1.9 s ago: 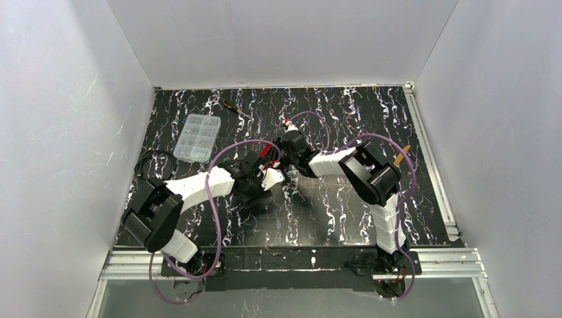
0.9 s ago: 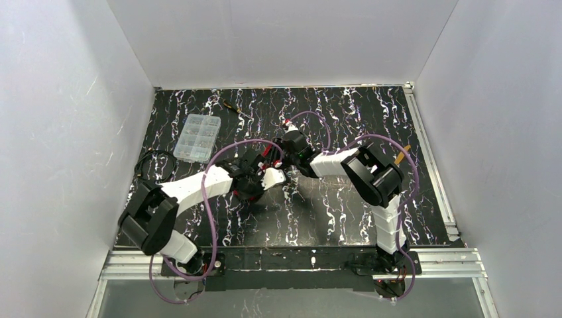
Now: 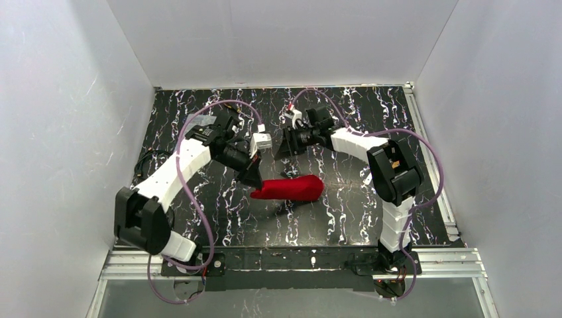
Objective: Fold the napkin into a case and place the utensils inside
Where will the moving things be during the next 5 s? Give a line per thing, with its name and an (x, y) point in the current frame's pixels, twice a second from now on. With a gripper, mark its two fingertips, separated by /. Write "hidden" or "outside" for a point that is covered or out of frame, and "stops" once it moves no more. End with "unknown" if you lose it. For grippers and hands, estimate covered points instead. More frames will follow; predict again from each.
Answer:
red napkin: (288, 187) (282, 191) (278, 189) (275, 188) stops
left gripper: (258, 188)/(263, 186) (244, 187)/(249, 184) (242, 187)/(248, 184) (240, 187)/(246, 184) (233, 177)/(239, 177) (246, 191)/(252, 190) (246, 195)/(253, 194) (246, 197)/(252, 197) (242, 195)/(252, 192) (223, 168)/(242, 150) (231, 168)/(249, 148)
right gripper: (281, 142)/(276, 158) (308, 141)/(301, 156) (286, 163)/(288, 170) (264, 186)/(274, 184) (263, 186)/(273, 184) (260, 171)/(271, 170) (281, 179)/(290, 180) (286, 186)/(296, 188) (294, 168)/(304, 172) (351, 137)/(366, 149) (379, 141)/(390, 152)

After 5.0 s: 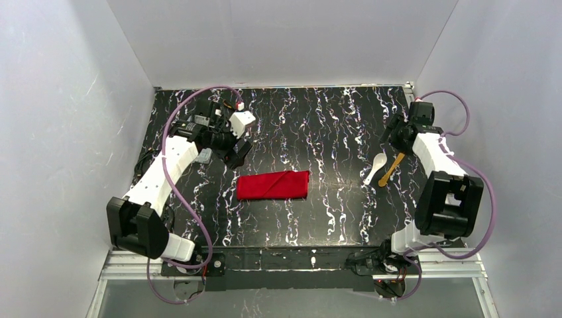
white spoon: (375, 169) (375, 169) (373, 164) (367, 157) (339, 164) (300, 179) (289, 179) (292, 183) (291, 180) (285, 166) (270, 156)
left gripper: (232, 169)/(249, 148) (233, 170)/(251, 148) (233, 167)/(252, 146) (232, 165)/(250, 146) (234, 173)/(248, 156) (237, 184)/(247, 170) (237, 184)/(246, 171) (235, 185)/(245, 172) (235, 184)/(244, 173) (233, 183)/(247, 174) (234, 182)/(253, 177)
right gripper: (381, 141)/(392, 152) (381, 151)/(390, 161) (383, 156)/(388, 162) (381, 152)/(386, 158) (352, 157)/(356, 163) (308, 170)/(312, 175) (292, 173)/(297, 179) (292, 179)/(296, 186) (289, 177)/(294, 184) (285, 162)/(290, 168) (278, 151)/(283, 160)

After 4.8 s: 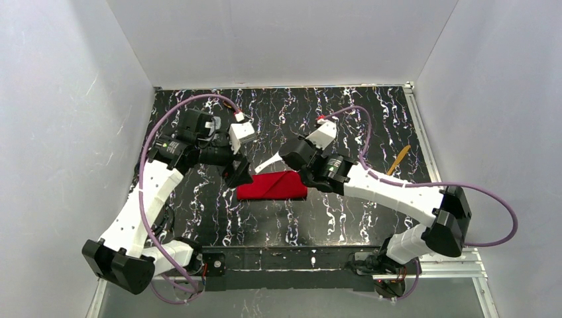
white spoon: (272, 159) (264, 151) (269, 160) (269, 166) (269, 167) (273, 174) (288, 182) (304, 189) (298, 186) (289, 187) (283, 185)
left gripper: (231, 187)/(252, 181) (241, 171)/(255, 168) (246, 176)/(256, 174) (245, 180)/(254, 178) (245, 181)/(254, 179) (240, 185)/(254, 183) (233, 191)/(247, 188) (231, 191)/(241, 183) (232, 192)/(240, 185) stops
right gripper: (280, 152)/(284, 159) (275, 149)/(280, 161) (281, 146)/(294, 156) (277, 156)/(289, 159) (275, 162)/(286, 162) (283, 171)/(291, 172) (302, 180)/(307, 182) (316, 186)/(321, 189) (310, 184)/(314, 189) (301, 185)/(305, 189) (295, 184)/(299, 188)

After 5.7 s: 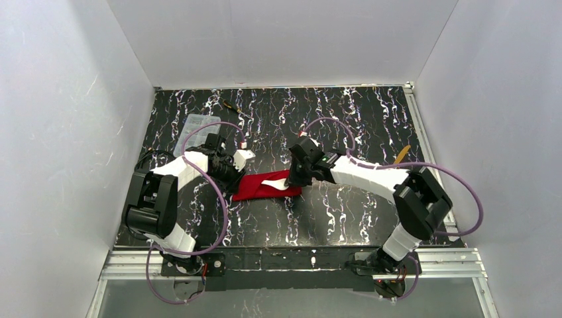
white spoon: (274, 184) (270, 186) (266, 188) stops
orange knife: (394, 166) (394, 166) (394, 166) (394, 166) (394, 166) (394, 166) (394, 166) (392, 164) (368, 159) (332, 155) (332, 155)
left gripper: (232, 194)/(239, 188) (232, 194)/(239, 188) (232, 195)/(239, 189) (232, 195)/(239, 189) (233, 195)/(240, 189) (233, 189)/(242, 186) (235, 179)/(244, 181) (235, 175)/(244, 177) stops
right gripper: (286, 182)/(291, 186) (282, 183)/(287, 187) (278, 184)/(283, 188) (272, 183)/(281, 188) (283, 169)/(299, 174) (338, 153)/(352, 161) (387, 161)/(398, 170) (385, 162)/(393, 168) (364, 160)/(370, 165) (331, 154)/(337, 158) (330, 141)/(337, 143)

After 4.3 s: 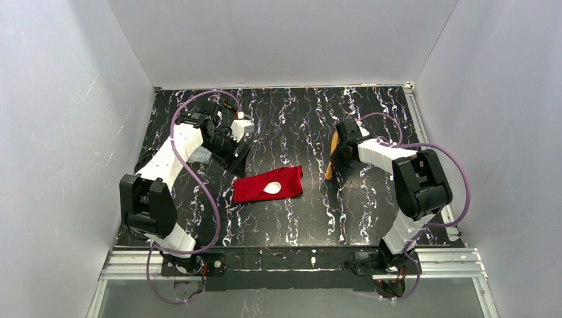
left gripper: (235, 175)/(244, 177) (235, 174)/(245, 176) (239, 173)/(249, 175) (245, 173)/(255, 175) (248, 167)/(258, 170) (251, 169)/(261, 171) (262, 157)/(272, 159) (291, 155)/(302, 159) (309, 162)/(321, 168) (315, 167)/(324, 170) (317, 176)/(323, 175)
right gripper: (331, 159)/(336, 163) (330, 144)/(337, 146) (330, 142)/(337, 145) (330, 145)/(336, 149) (326, 152)/(332, 157) (322, 163)/(328, 168) (321, 148)/(329, 154) (330, 155)/(340, 165) (332, 162)/(342, 174) (348, 150)/(354, 165) (360, 147)/(369, 161)

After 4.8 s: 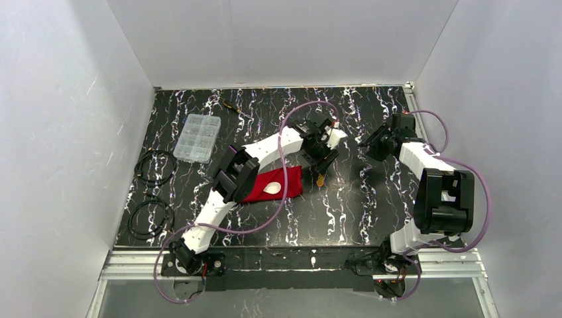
orange knife: (326, 162) (335, 175) (338, 180) (338, 180) (339, 180) (340, 180) (340, 180) (339, 187) stops
left gripper: (319, 173)/(325, 171) (313, 182)/(318, 183) (310, 185)/(315, 187) (310, 185)/(315, 188) (308, 188)/(316, 191) (305, 192)/(314, 195) (306, 190)/(313, 193) (306, 186)/(313, 189) (304, 194)/(313, 195) (304, 203)/(314, 203) (311, 205)/(319, 206)
right gripper: (360, 145)/(369, 159) (361, 151)/(371, 165) (363, 156)/(372, 170) (360, 165)/(369, 177) (359, 172)/(366, 181) stops

